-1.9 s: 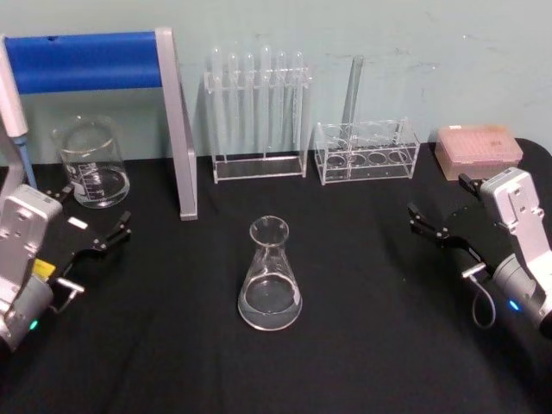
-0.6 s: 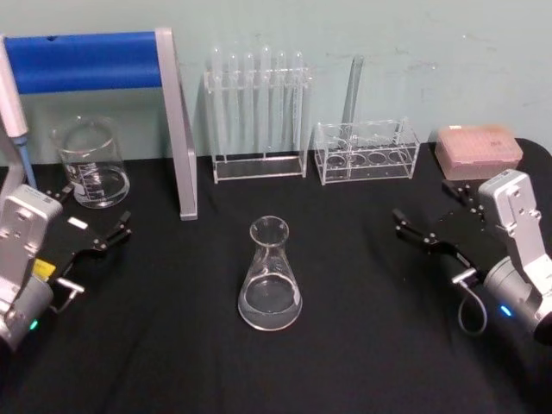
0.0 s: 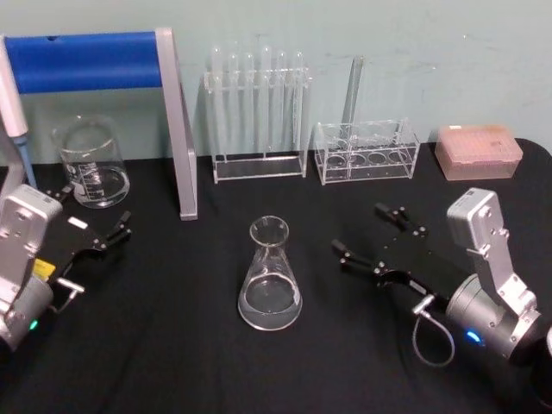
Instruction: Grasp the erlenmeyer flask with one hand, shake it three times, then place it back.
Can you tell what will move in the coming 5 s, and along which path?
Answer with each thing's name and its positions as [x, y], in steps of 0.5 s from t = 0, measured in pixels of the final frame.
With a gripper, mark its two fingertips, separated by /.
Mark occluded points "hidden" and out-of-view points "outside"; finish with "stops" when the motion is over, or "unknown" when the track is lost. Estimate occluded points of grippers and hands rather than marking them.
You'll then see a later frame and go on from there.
glass erlenmeyer flask: [270, 278] [270, 278] [270, 278] [270, 278] [270, 278] [270, 278] [270, 278] [271, 276] [275, 266] [294, 234] [314, 204]
robot's right gripper: [339, 242]/[381, 207] [313, 260]/[350, 222] [289, 272]/[321, 230] [267, 268]/[299, 224] [253, 261]/[283, 218] [245, 260]/[275, 218] [243, 260]/[274, 218] [247, 253]/[269, 223] [252, 246]/[266, 227] [276, 200]/[293, 182] [303, 162]/[323, 145]

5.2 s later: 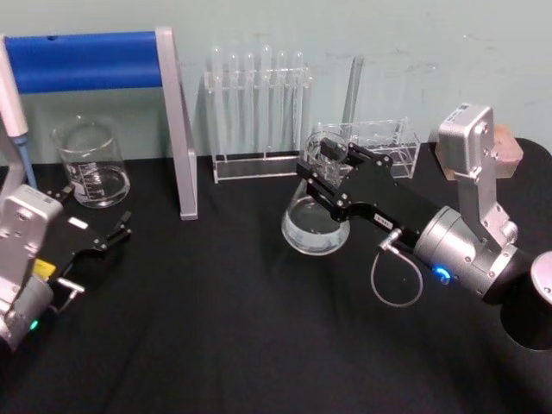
glass erlenmeyer flask: [319, 198] [301, 212] [261, 240] [241, 252] [274, 226] [341, 190] [364, 180] [339, 192] [263, 226] [235, 247] [273, 214]
robot's right gripper: [304, 162]/[324, 145] [301, 166]/[321, 150] [244, 205]/[262, 185] [208, 226]/[226, 204] [248, 196]/[267, 178] [330, 150]/[351, 137] [382, 134]/[404, 124] [327, 150]/[348, 137] [246, 189]/[265, 171] [213, 212]/[230, 191] [255, 176]/[275, 159]

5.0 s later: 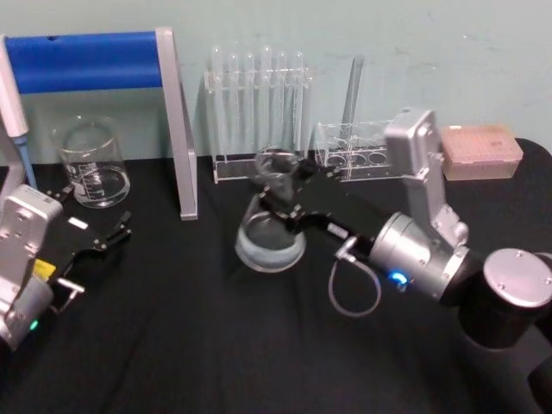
glass erlenmeyer flask: [273, 214] [342, 173] [396, 159] [345, 182] [294, 206] [263, 224] [262, 226] [319, 192] [361, 173] [388, 166] [358, 179]
robot's right gripper: [255, 176]/[275, 159] [333, 134]/[354, 122] [389, 119]/[411, 109] [356, 131]/[378, 120] [281, 164]/[301, 149] [235, 195]/[254, 176] [243, 190]/[261, 172] [306, 152]/[327, 139] [366, 129]/[387, 119] [381, 127]/[403, 117] [349, 140]/[370, 129]

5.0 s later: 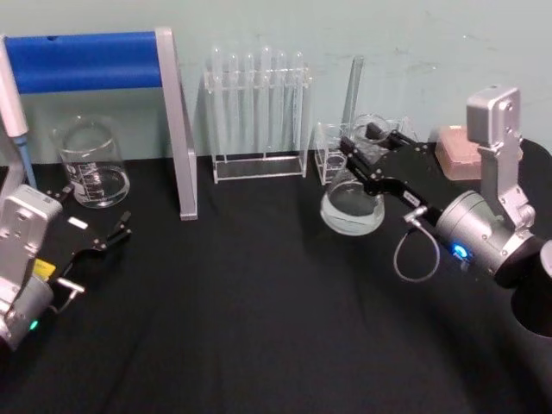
glass erlenmeyer flask: [358, 179] [333, 192] [326, 199] [323, 220] [323, 238] [321, 245] stops
robot's right gripper: [349, 140]/[370, 129] [321, 155]/[342, 142] [315, 162]/[334, 148] [310, 183]/[329, 170] [310, 204]/[328, 190] [308, 211]/[325, 198] [307, 213]/[325, 199] [302, 217]/[330, 196] [298, 222]/[337, 192] [302, 229]/[340, 198] [330, 248]/[366, 213]

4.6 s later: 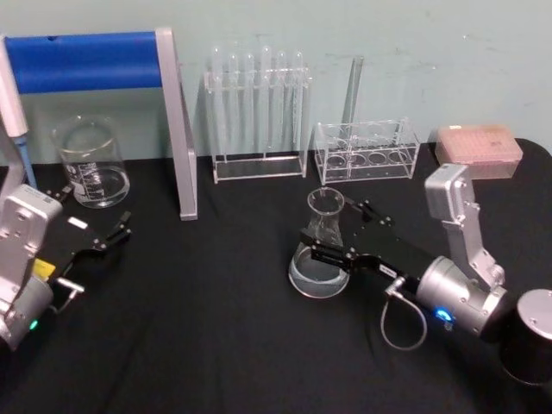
robot's right gripper: [307, 233]/[345, 202] [335, 249]/[372, 214] [377, 215]/[419, 186] [406, 187]/[454, 161] stops

